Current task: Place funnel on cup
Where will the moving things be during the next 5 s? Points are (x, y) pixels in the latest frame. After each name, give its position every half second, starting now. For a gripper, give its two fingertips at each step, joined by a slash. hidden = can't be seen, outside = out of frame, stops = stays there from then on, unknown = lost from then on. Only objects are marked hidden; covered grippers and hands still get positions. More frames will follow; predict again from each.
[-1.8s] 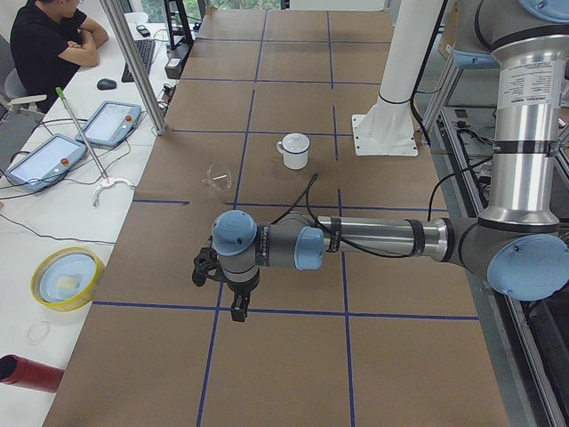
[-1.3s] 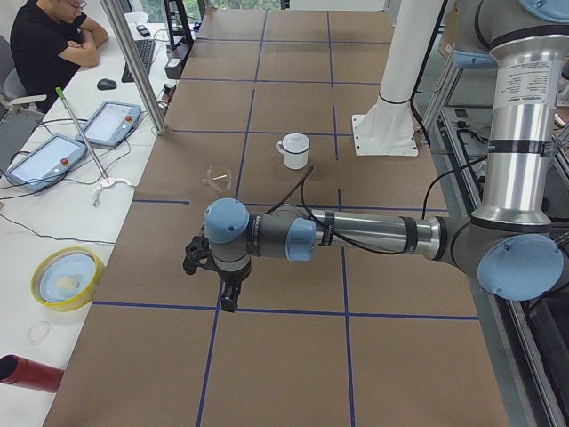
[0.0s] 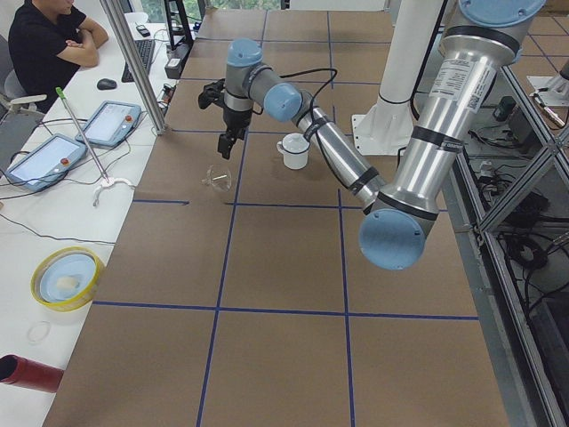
white round lid: (296, 142) (296, 142) (296, 142) (296, 142) (296, 142) (296, 142) (295, 142) (286, 141) (282, 153) (283, 181) (284, 186)
black two-finger gripper: (224, 159)/(226, 155) (259, 139)/(260, 136) (278, 140)/(279, 136) (296, 144)/(296, 139) (297, 143)/(297, 139) (296, 142)/(296, 139) (295, 141)/(295, 138) (287, 139)/(288, 136) (283, 151)/(284, 149) (284, 180)/(285, 178) (285, 184)/(286, 181)

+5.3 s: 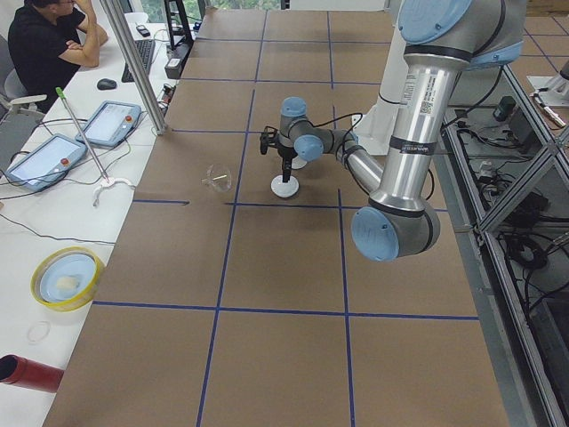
clear glass funnel: (218, 178) (218, 178) (218, 178) (218, 177) (218, 175) (219, 173) (230, 155) (247, 130) (271, 119) (294, 124) (296, 128)
black two-finger gripper: (285, 182)/(286, 179) (261, 179)/(262, 175) (236, 175)/(237, 172) (222, 172)/(224, 168) (220, 169)/(222, 166) (218, 166)/(220, 163) (228, 146)/(229, 143) (242, 120)/(243, 117) (268, 110)/(269, 108) (293, 118)/(294, 115) (296, 122)/(297, 120)

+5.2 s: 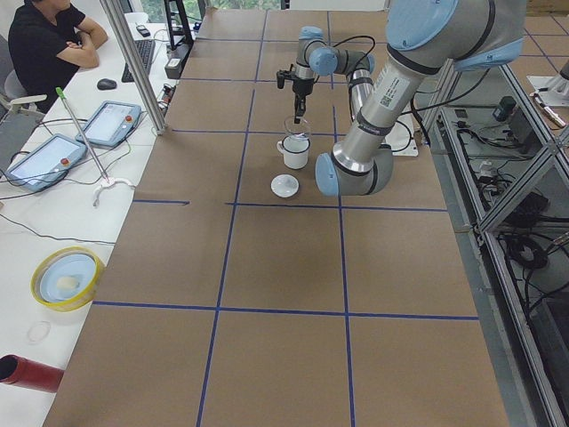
clear glass funnel: (297, 129) (296, 136) (295, 141) stops
black two-finger gripper: (297, 124)/(298, 121) (296, 130)/(296, 127) (292, 131)/(293, 128) (284, 123)/(285, 119) (266, 135)/(268, 130) (233, 178)/(235, 172) (200, 221)/(203, 215) (210, 267)/(213, 260) (222, 293)/(224, 286) (232, 312)/(234, 305) (240, 326)/(242, 319)

